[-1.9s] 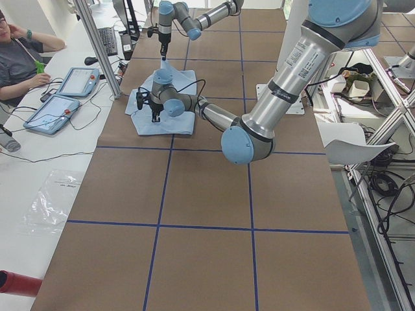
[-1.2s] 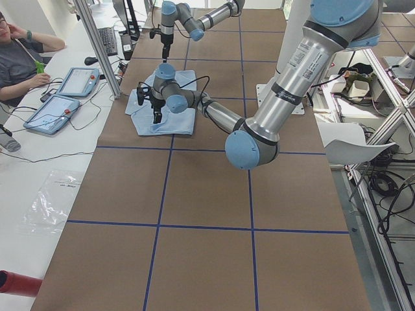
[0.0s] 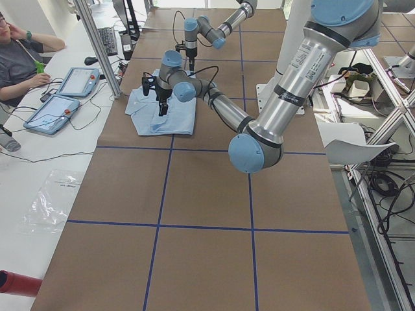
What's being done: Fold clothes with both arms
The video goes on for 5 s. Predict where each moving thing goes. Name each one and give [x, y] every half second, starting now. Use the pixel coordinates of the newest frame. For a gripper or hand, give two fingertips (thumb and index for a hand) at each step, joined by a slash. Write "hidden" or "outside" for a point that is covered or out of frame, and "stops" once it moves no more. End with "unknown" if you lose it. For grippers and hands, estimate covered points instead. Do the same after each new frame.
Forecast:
light blue shirt: [165, 105] [165, 105] [176, 95] [196, 85] [210, 80] [215, 79] [218, 79] stops
hand on the left: [10, 35]/[8, 29] [10, 34]/[8, 27] [9, 29]/[5, 22] [9, 27]/[4, 20] [9, 27]/[5, 21] [11, 31]/[7, 25] [11, 33]/[9, 27] [11, 30]/[8, 24] [10, 27]/[7, 20] [9, 25]/[5, 18] [8, 25]/[4, 18]
robot's left gripper: [161, 116]/[158, 102] [160, 116]/[158, 102] [160, 115]/[158, 101] [162, 114]/[159, 100] [165, 111]/[162, 97] [179, 108]/[176, 94] [209, 109]/[205, 97] [210, 111]/[206, 101] [210, 111]/[207, 102] [213, 110]/[210, 102] [214, 104]/[214, 104]
robot's right gripper: [192, 75]/[193, 71] [194, 73]/[194, 72] [203, 62]/[203, 62] [225, 51]/[225, 51] [255, 53]/[255, 53] [256, 55]/[253, 53] [237, 53]/[233, 50] [233, 53]/[228, 49] [231, 53]/[227, 49] stops

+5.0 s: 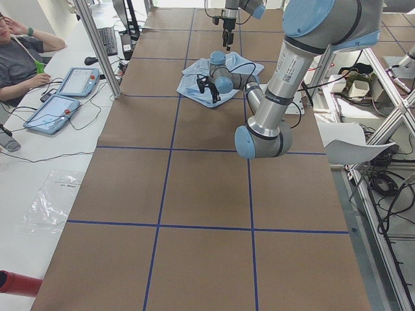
light blue shirt: [218, 78] [209, 82] [200, 87] [193, 90] [191, 91] stops
robot's left gripper: [214, 104]/[214, 103] [198, 100]/[198, 100] [169, 100]/[169, 100] [148, 104]/[148, 104] [148, 105]/[147, 100] [152, 109]/[151, 96] [167, 109]/[166, 95] [173, 108]/[172, 94] stops
robot's right gripper: [228, 51]/[225, 48] [224, 50]/[221, 46] [220, 51]/[217, 46] [218, 52]/[215, 48] [216, 54]/[214, 49] [214, 61]/[212, 56] [217, 77]/[214, 69] [222, 86]/[217, 77] [224, 88]/[218, 78] [221, 85]/[216, 75] [218, 66]/[213, 57]

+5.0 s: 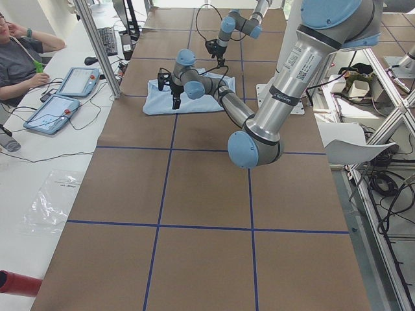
hand on the left: [9, 30]/[6, 24] [9, 30]/[5, 23] [8, 30]/[4, 23] [7, 31]/[3, 23] [6, 30]/[2, 24] [5, 29]/[1, 23] [4, 27]/[0, 22] [5, 30]/[1, 24] [12, 29]/[8, 22] [24, 18]/[23, 13] [35, 10]/[35, 5]
robot's left gripper: [174, 109]/[173, 95] [174, 108]/[173, 95] [174, 110]/[173, 96] [175, 110]/[174, 96] [176, 110]/[174, 96] [177, 109]/[176, 95] [179, 107]/[177, 93] [179, 106]/[178, 92] [181, 105]/[179, 92] [207, 97]/[203, 84] [230, 100]/[224, 89]
robot's right gripper: [218, 65]/[213, 56] [211, 64]/[205, 55] [201, 78]/[195, 69] [202, 86]/[196, 77] [204, 86]/[198, 77] [199, 79]/[193, 70] [196, 64]/[191, 55] [191, 61]/[186, 53] [184, 68]/[179, 59] [194, 66]/[190, 59] [201, 64]/[199, 58]

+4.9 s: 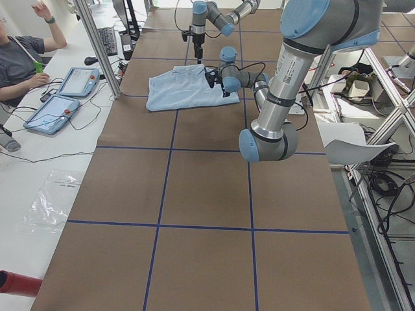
hand on the left: [34, 10]/[34, 5] [39, 12]/[39, 6] [28, 16]/[27, 10] [17, 20]/[14, 15] [8, 24]/[3, 18] stops
robot's left gripper: [227, 98]/[221, 86] [236, 103]/[228, 92] [239, 103]/[232, 93] [236, 103]/[230, 95] [234, 103]/[229, 95] [233, 98]/[231, 96] [231, 96]/[230, 96] stops
robot's right gripper: [200, 64]/[198, 58] [202, 64]/[200, 59] [203, 65]/[201, 59] [203, 65]/[201, 59] [203, 64]/[201, 59] [203, 64]/[201, 58] [205, 65]/[204, 60] [209, 73]/[212, 67] [214, 77]/[218, 70] [219, 79]/[223, 71] [222, 80]/[226, 72]

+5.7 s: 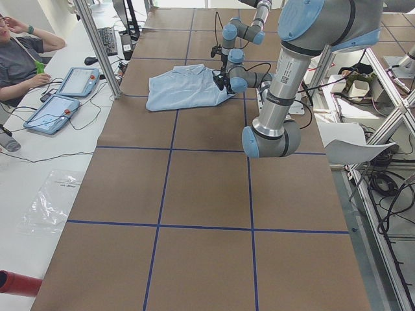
light blue shirt: [191, 87] [191, 87] [191, 87] [191, 87] [191, 87] [191, 87] [191, 87] [192, 87] [204, 91] [211, 94] [208, 95]
green-handled reacher stick: [27, 52] [27, 52] [26, 51] [26, 47] [27, 38] [29, 30] [28, 27] [27, 28] stops
hand on the left: [7, 24]/[3, 18] [10, 29]/[6, 25] [12, 34]/[9, 32] [15, 36]/[12, 34] [16, 30]/[12, 28] [18, 24]/[13, 21] [18, 21]/[13, 19] stops
hand on the right: [45, 74]/[51, 76] [43, 72]/[49, 75] [42, 71]/[47, 73] [41, 70]/[46, 72] [42, 70]/[47, 73] [43, 71]/[49, 73] [39, 68]/[47, 72] [32, 64]/[42, 68] [34, 65]/[43, 68] stops
robot's left gripper: [228, 93]/[228, 93] [228, 93]/[228, 93] [228, 93]/[228, 93] [228, 92]/[228, 92] [228, 92]/[228, 92] [228, 92]/[228, 92] [229, 89]/[229, 89] [239, 80]/[239, 80] [259, 76]/[258, 76] [248, 79]/[248, 79] [223, 87]/[223, 87]
robot's right gripper: [224, 79]/[228, 71] [228, 81]/[232, 73] [228, 81]/[232, 73] [228, 81]/[231, 72] [228, 80]/[230, 75] [229, 78]/[229, 77] [227, 75]/[227, 75] [233, 71]/[233, 71] [248, 65]/[248, 65] [236, 68]/[236, 68] [218, 71]/[218, 71]

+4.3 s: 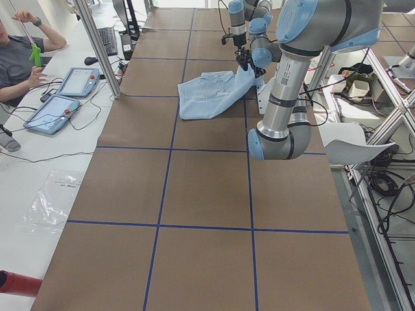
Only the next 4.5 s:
light blue shirt: [212, 93] [209, 94] [207, 96] [204, 96] [202, 97] [200, 98] [196, 99] stops
green-handled reacher stick: [25, 30] [26, 31] [26, 31] [25, 32] [24, 32] [23, 33] [21, 37] [21, 39] stops
hand on the left: [18, 19]/[12, 18] [19, 21]/[14, 19] [20, 22]/[15, 20] [20, 21]/[15, 20] [19, 21]/[14, 19] [18, 21]/[13, 19] [16, 27]/[11, 27] [15, 30]/[10, 29] [14, 33]/[9, 32] [13, 37]/[9, 36]
hand on the right: [36, 67]/[44, 68] [37, 66]/[44, 70] [37, 66]/[44, 73] [35, 66]/[42, 73] [32, 67]/[40, 72] [30, 68]/[38, 71] [32, 69]/[38, 71] [32, 67]/[38, 69] [32, 64]/[38, 66] [30, 52]/[37, 52]
robot's left gripper: [256, 77]/[256, 77] [231, 84]/[231, 84] [211, 92]/[211, 92] [199, 97]/[199, 97] [191, 102]/[191, 101] [186, 104]/[186, 104] [181, 105]/[181, 105] [179, 105]/[173, 97] [177, 106]/[169, 95] [177, 109]/[171, 97]
robot's right gripper: [244, 67]/[244, 67] [223, 69]/[223, 69] [207, 75]/[207, 75] [195, 79]/[195, 79] [188, 84]/[188, 84] [188, 85]/[188, 85] [187, 86]/[187, 86] [185, 85]/[186, 83] [182, 84]/[185, 78] [204, 96]/[204, 89]

